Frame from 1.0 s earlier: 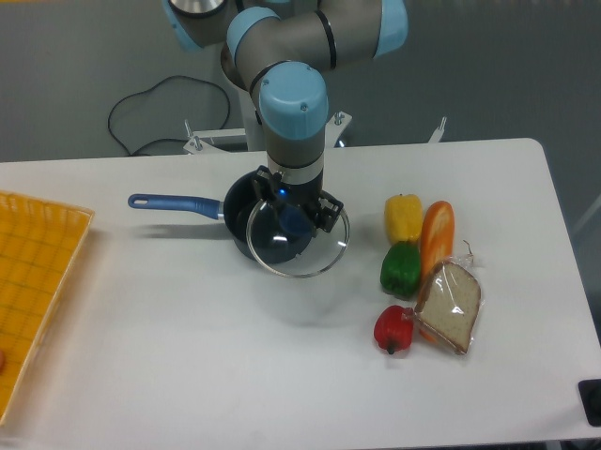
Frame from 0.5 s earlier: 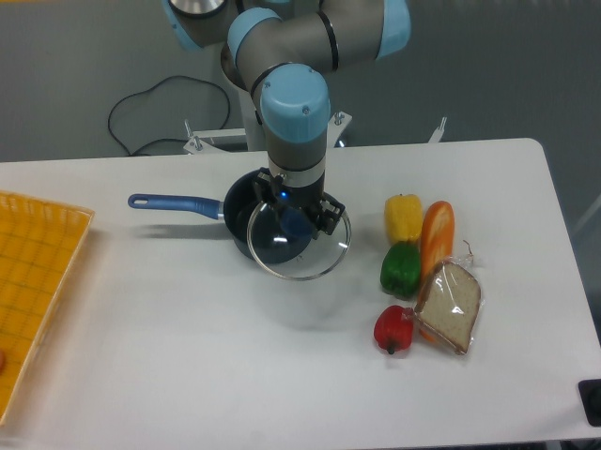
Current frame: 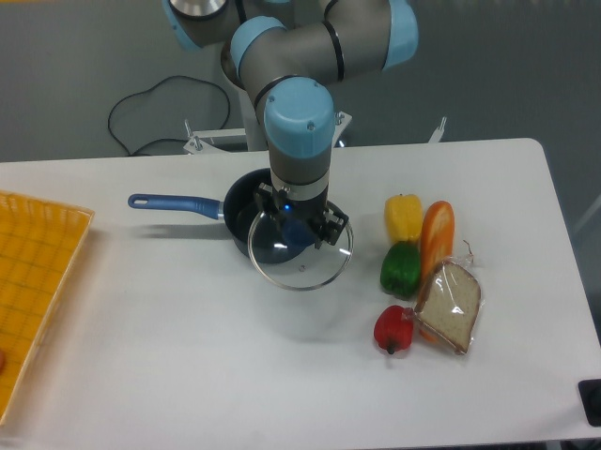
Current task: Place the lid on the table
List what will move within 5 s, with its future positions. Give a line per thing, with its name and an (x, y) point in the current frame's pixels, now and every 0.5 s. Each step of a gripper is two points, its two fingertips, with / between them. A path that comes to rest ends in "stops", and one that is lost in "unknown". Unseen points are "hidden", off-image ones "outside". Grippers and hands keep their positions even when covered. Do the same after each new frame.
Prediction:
glass lid with blue knob: (300, 247) (281, 278) (263, 297) (255, 304) (251, 308) (246, 312) (241, 316) (236, 321) (233, 324) stops
gripper: (313, 241)/(289, 229) (294, 270)/(269, 259) (274, 293)/(249, 283) (266, 301)/(242, 291) (262, 310)/(238, 299) (254, 315)/(231, 304) (252, 315)/(229, 305) (249, 320)/(225, 311) (245, 324)/(221, 315) stops

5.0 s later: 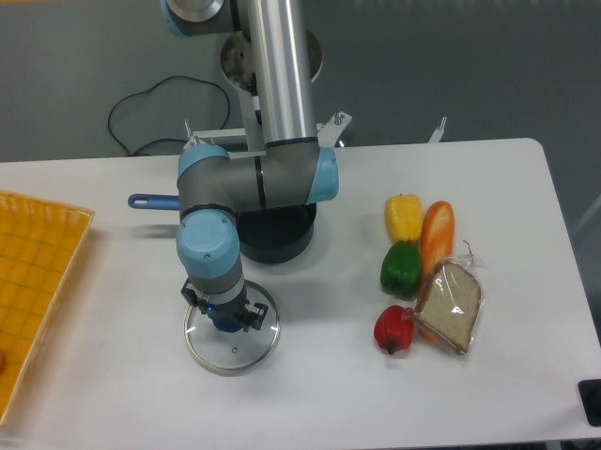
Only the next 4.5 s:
gripper: (243, 326)/(220, 317) (244, 326)/(220, 317) (244, 326)/(219, 317) (247, 328)/(217, 317) (247, 329)/(214, 316) (251, 330)/(209, 314) (257, 329)/(212, 312) (261, 335)/(214, 317) (283, 330)/(241, 302) (316, 313)/(276, 280)

